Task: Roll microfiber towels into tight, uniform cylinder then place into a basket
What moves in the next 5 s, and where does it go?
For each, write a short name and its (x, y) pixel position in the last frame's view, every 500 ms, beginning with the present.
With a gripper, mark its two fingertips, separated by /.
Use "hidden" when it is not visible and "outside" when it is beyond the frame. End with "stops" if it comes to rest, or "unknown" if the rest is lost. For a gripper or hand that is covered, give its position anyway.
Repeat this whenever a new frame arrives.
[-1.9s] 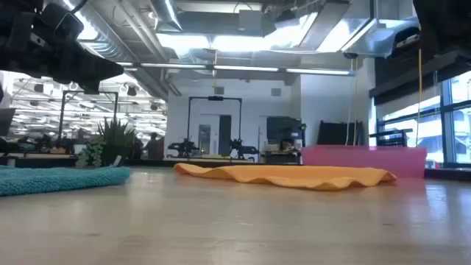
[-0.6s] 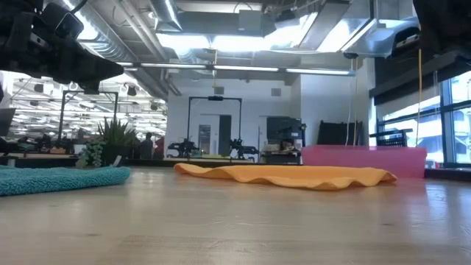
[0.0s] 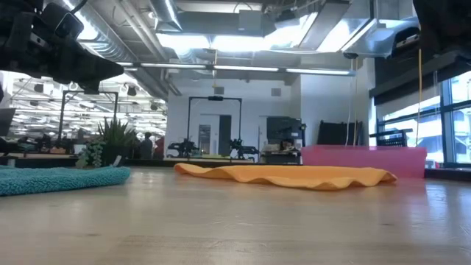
robot's left gripper: (122, 71)/(121, 70) (122, 71)/(121, 70) (124, 61)/(123, 59) (124, 27)/(122, 25) (150, 18)/(149, 17) (167, 11)/(167, 9) (178, 42)/(178, 42) (180, 82)/(181, 81) (176, 101)/(182, 96) (176, 107)/(182, 102) (172, 141)/(173, 142)
robot's right gripper: outside outside outside outside (418, 7)/(417, 8) (415, 3)/(415, 3) outside outside (386, 2)/(385, 2) (364, 8)/(364, 8) (360, 12)/(360, 12)

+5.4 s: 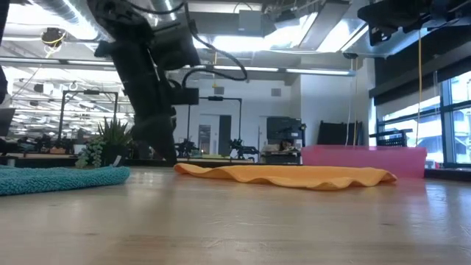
orange microfiber towel: (284, 176) (285, 176) (285, 175) (276, 175) (260, 175) (244, 175) stops
robot's left gripper: (175, 159)/(175, 162) (176, 164)/(177, 168) (182, 163)/(183, 164) (140, 166)/(140, 166) (139, 161)/(139, 161) (145, 151)/(144, 154) (175, 113)/(174, 114) (228, 71)/(226, 68) (227, 119)/(225, 119) (235, 118)/(234, 118) (243, 125)/(243, 126)
robot's right gripper: (360, 12)/(360, 12) (361, 19)/(361, 19) (361, 19)/(361, 19) (363, 24)/(362, 24) (358, 34)/(358, 34) (358, 34)/(358, 34) (358, 36)/(358, 36) (363, 43)/(363, 43) (375, 58)/(375, 59) (375, 56)/(373, 57) (373, 53)/(371, 54)

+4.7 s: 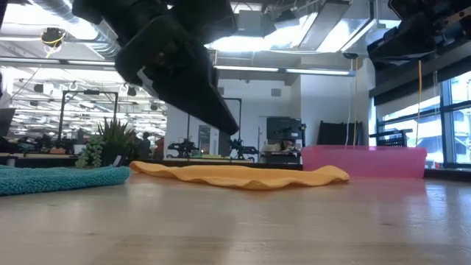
orange microfiber towel: (241, 175) (241, 175) (241, 175) (241, 175) (241, 176) (241, 175) (241, 169) (241, 154) (241, 154) (241, 154) (239, 149)
robot's left gripper: (237, 129)/(235, 130) (248, 122)/(248, 122) (252, 135)/(252, 135) (255, 183)/(253, 187) (254, 184)/(252, 189) (243, 196)/(243, 197) (246, 136)/(246, 136) (240, 103)/(240, 103) stops
robot's right gripper: (373, 54)/(372, 55) (373, 53)/(371, 54) (378, 49)/(365, 56) (378, 49)/(365, 56) (378, 49)/(365, 56) (378, 49)/(365, 56) (376, 57)/(362, 64) (333, 78)/(323, 82) (300, 107)/(292, 109) (272, 123)/(266, 124) (270, 144)/(264, 144)

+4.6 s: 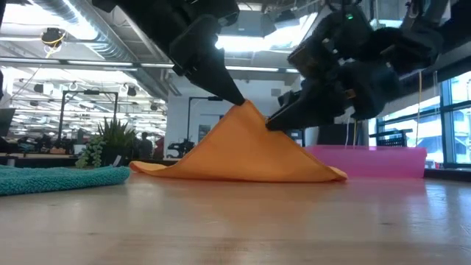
orange microfiber towel: (241, 154) (238, 148) (236, 142) (230, 137) (225, 132) (223, 133) (222, 133) (221, 134) (220, 134) (221, 132) (224, 124)
robot's left gripper: (241, 102)/(241, 102) (240, 99)/(240, 99) (238, 76)/(238, 76) (225, 55)/(225, 55) (207, 49)/(207, 49) (200, 53)/(200, 53) (200, 54)/(200, 54) (199, 54)/(199, 54) (199, 54)/(199, 54) (184, 54)/(184, 54) (155, 66)/(155, 66)
robot's right gripper: (267, 128)/(261, 129) (274, 149)/(268, 150) (278, 154)/(271, 155) (280, 165)/(275, 164) (276, 163)/(273, 163) (283, 148)/(281, 148) (297, 156)/(296, 155) (316, 164)/(316, 161) (316, 159)/(316, 159) (317, 162)/(317, 162) (318, 127)/(318, 127)

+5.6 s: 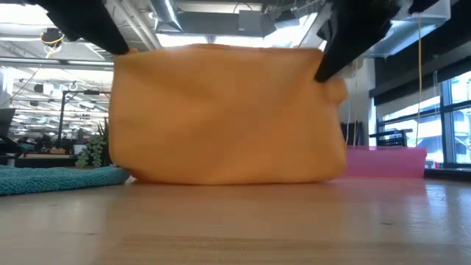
orange microfiber towel: (227, 116) (229, 139) (225, 150) (225, 156) (226, 160) (225, 169) (225, 171) (225, 171) (225, 171) (226, 172) (228, 173)
robot's left gripper: (129, 54)/(129, 54) (159, 101)/(159, 101) (156, 118)/(156, 118) (154, 135)/(154, 135) (153, 142)/(153, 142) (152, 141)/(155, 143) (157, 131)/(161, 135) (156, 140)/(160, 142) (156, 169)/(159, 171) (153, 177)/(155, 178) (184, 146)/(186, 145)
robot's right gripper: (318, 82)/(318, 82) (296, 122)/(296, 122) (281, 131)/(281, 131) (275, 135)/(275, 135) (269, 137)/(268, 137) (266, 136)/(266, 134) (258, 125)/(258, 124) (284, 152)/(280, 156) (292, 174)/(292, 175) (288, 172)/(291, 170) (285, 149)/(288, 147)

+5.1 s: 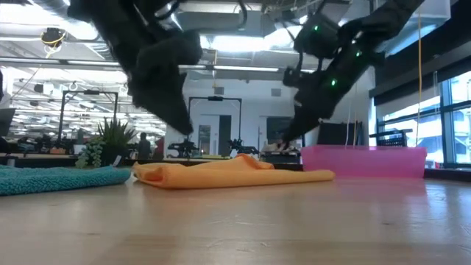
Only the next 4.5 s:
orange microfiber towel: (228, 174) (226, 174) (224, 174) (220, 175) (216, 176) (215, 177) (220, 177) (232, 177) stops
robot's left gripper: (188, 131)/(191, 130) (175, 149)/(178, 149) (167, 174)/(169, 175) (171, 179)/(174, 180) (188, 156)/(190, 156) (171, 167)/(174, 168) (164, 172)/(166, 173) (171, 179)/(174, 179) (175, 131)/(178, 130) (164, 110)/(165, 108)
robot's right gripper: (283, 140)/(285, 139) (293, 163)/(290, 164) (290, 180)/(289, 179) (283, 176)/(284, 175) (278, 148)/(279, 146) (276, 154)/(272, 157) (270, 180)/(268, 180) (268, 176)/(267, 174) (283, 135)/(276, 133) (329, 157)/(305, 149)

